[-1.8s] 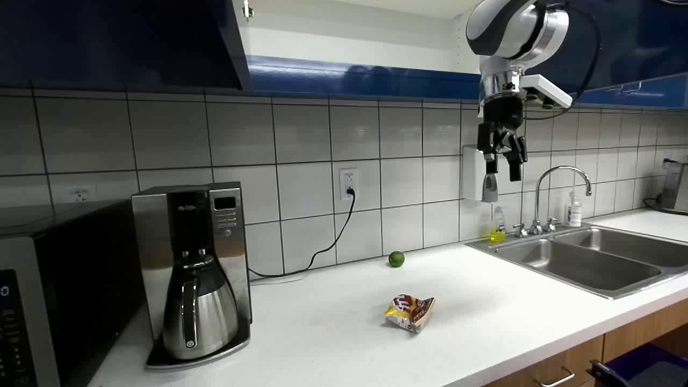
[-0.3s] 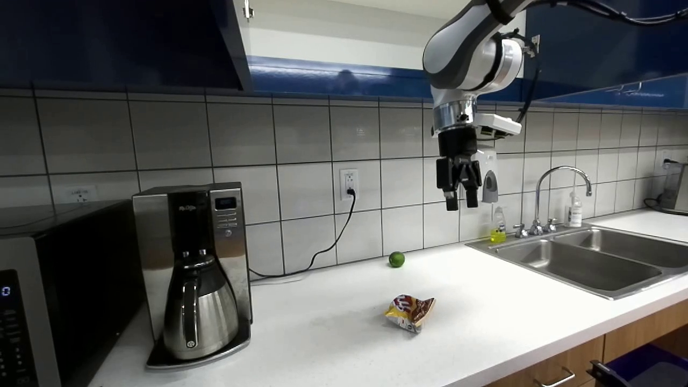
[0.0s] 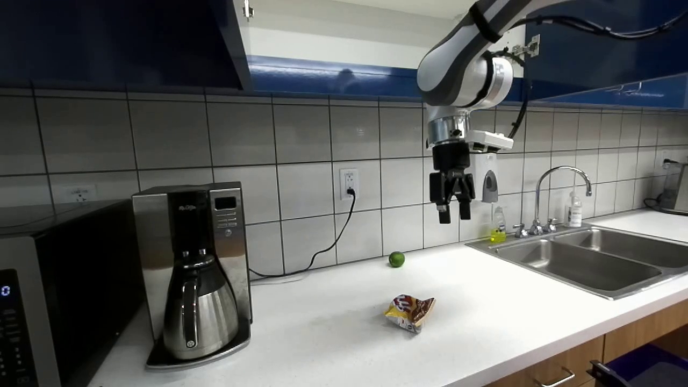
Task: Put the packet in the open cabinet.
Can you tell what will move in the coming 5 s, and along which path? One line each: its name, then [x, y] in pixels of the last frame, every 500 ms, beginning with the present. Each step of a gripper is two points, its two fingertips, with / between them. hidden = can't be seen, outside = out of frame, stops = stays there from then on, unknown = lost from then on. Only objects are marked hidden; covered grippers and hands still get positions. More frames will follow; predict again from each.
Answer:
gripper: [464, 219]/[447, 223] [451, 234]/[434, 240] [438, 259]/[422, 268] [432, 279]/[417, 289] [429, 287]/[413, 297] [422, 287]/[407, 298] [421, 289]/[408, 301] [421, 292]/[410, 306] [418, 294]/[408, 308] [412, 300]/[408, 305] [410, 301]/[410, 302]

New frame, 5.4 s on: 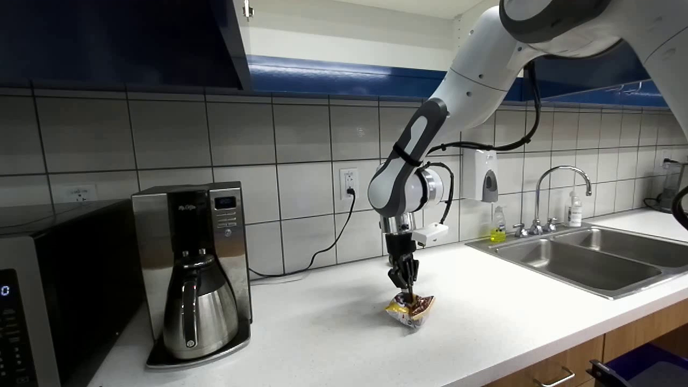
yellow and brown snack packet: [411, 310] [408, 300] [424, 282] [443, 254] [456, 199] [459, 128] [453, 62] [439, 23] [421, 20] [407, 33] [398, 51]
gripper: [409, 301]/[409, 301] [407, 292]/[407, 292] [420, 276]/[419, 277] [444, 251]/[443, 251] [457, 192]/[457, 192] [461, 120]/[461, 120] [457, 50]/[457, 50] [445, 11]/[445, 11] [423, 13]/[422, 13] [410, 28]/[410, 28] [401, 48]/[401, 48]

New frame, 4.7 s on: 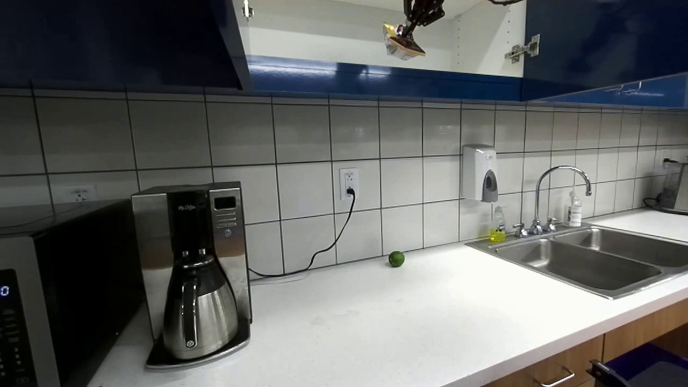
yellow and brown snack packet: [402, 42] [395, 58] [392, 62] [390, 64] stops
gripper: [406, 37]/[405, 37] [398, 54]/[398, 54] [395, 59]/[394, 59] [403, 57]/[388, 52] [411, 51]/[387, 42] [418, 43]/[394, 33] [439, 41]/[413, 30] [461, 51]/[433, 40] [466, 91]/[437, 82] [477, 129]/[449, 124] [478, 159]/[450, 157]

